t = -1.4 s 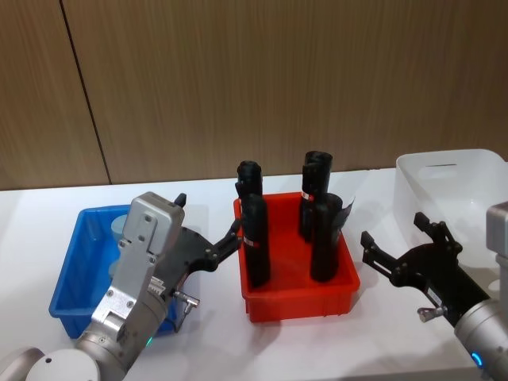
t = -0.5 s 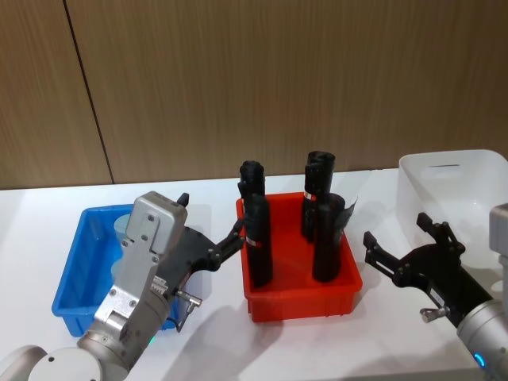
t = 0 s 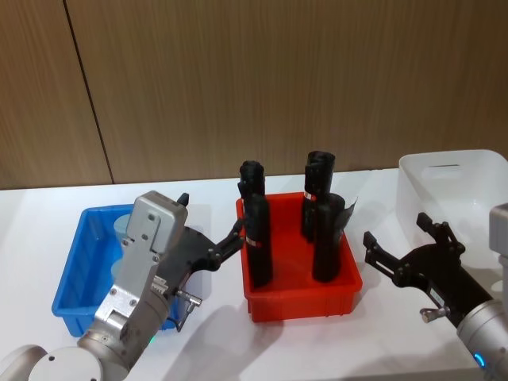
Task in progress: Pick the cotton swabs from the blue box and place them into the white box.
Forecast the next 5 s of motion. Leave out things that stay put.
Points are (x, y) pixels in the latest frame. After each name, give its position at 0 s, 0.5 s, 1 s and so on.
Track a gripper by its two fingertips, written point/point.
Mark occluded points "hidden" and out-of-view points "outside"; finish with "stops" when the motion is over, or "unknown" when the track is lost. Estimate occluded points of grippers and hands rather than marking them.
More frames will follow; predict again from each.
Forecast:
cotton swab jar with blue lid: (129, 283) (129, 283) (129, 283) (129, 283) (129, 283) (130, 283) (131, 282) (132, 278) (136, 261) (155, 232) (194, 206)
robot's left gripper: (184, 201)/(235, 225) (171, 198)/(223, 219) (128, 207)/(179, 219) (103, 227)/(153, 233) (97, 246)/(145, 251) (97, 261)/(144, 266) (105, 265)/(149, 271) (120, 265)/(150, 269) (122, 253)/(151, 258) (137, 208)/(167, 218) (176, 182)/(206, 195)

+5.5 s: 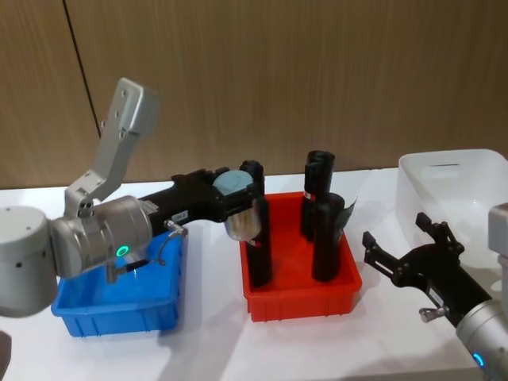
cotton swab jar with blue lid: (238, 205) (270, 205) (278, 205) (286, 205) (291, 205) stops
robot's left gripper: (224, 176)/(251, 190) (261, 175)/(286, 191) (277, 175)/(302, 192) (282, 175)/(306, 192) stops
robot's right gripper: (365, 240)/(416, 221) (365, 240)/(416, 221) (364, 240)/(415, 221) (351, 246)/(399, 220) (333, 247)/(376, 218) (313, 243)/(353, 218) (293, 242)/(332, 217) (280, 240)/(318, 215) (274, 237)/(312, 213) (273, 235)/(306, 213) (276, 229)/(301, 214)

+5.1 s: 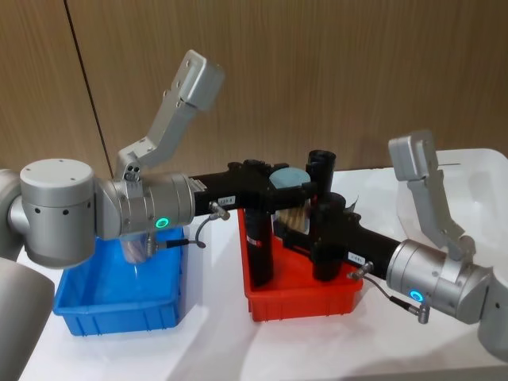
cotton swab jar with blue lid: (291, 203) (294, 201) (304, 199) (343, 198) (396, 201) (450, 205) (483, 206) hidden hidden hidden hidden
robot's left gripper: (283, 174)/(308, 192) (278, 171)/(314, 197) (278, 171)/(314, 197) (278, 171)/(313, 197) (278, 171)/(313, 197) (278, 171)/(313, 197) (278, 171)/(313, 197) (278, 171)/(313, 197) (278, 171)/(314, 197) (267, 176)/(304, 203) (242, 184)/(283, 212)
robot's right gripper: (276, 228)/(301, 213) (278, 225)/(303, 210) (285, 222)/(311, 208) (331, 215)/(357, 204) (396, 202)/(424, 195) (451, 199)/(481, 194) (466, 203)/(506, 199) (469, 203)/outside (470, 201)/outside (453, 207)/(500, 201) (410, 222)/(458, 210)

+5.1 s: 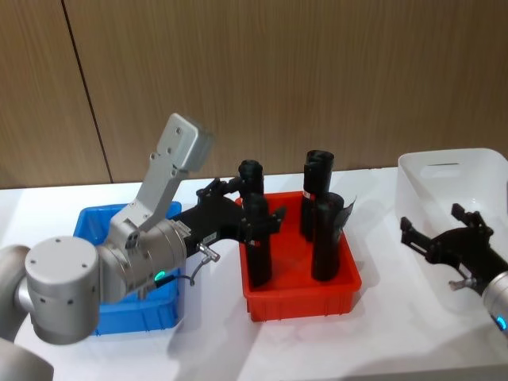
robot's left gripper: (238, 185)/(280, 213) (213, 192)/(259, 219) (190, 199)/(240, 224) (184, 201)/(235, 225) stops
robot's right gripper: (402, 225)/(451, 212) (368, 238)/(418, 220) (365, 240)/(416, 221) (365, 240)/(416, 221) (364, 242)/(414, 223) (353, 247)/(398, 227) (342, 240)/(382, 219) (331, 226)/(368, 206) (325, 220)/(361, 201) (322, 217)/(357, 198) (316, 214)/(350, 195)

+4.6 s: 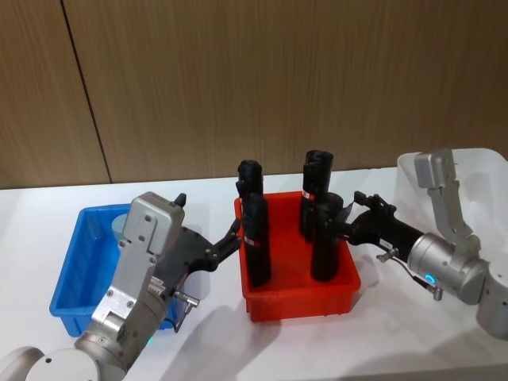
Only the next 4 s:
black garbage bag roll: (326, 237) (326, 236) (326, 236) (328, 222) (333, 189) (380, 152) (445, 148) (475, 172) (483, 216)
robot's right gripper: (321, 217)/(356, 198) (314, 213)/(348, 195) (310, 210)/(330, 198) (306, 200)/(324, 189) (317, 162)/(338, 150) (369, 122)/(394, 111) (435, 111)/(462, 102) (478, 132)/(506, 125) (482, 149)/outside

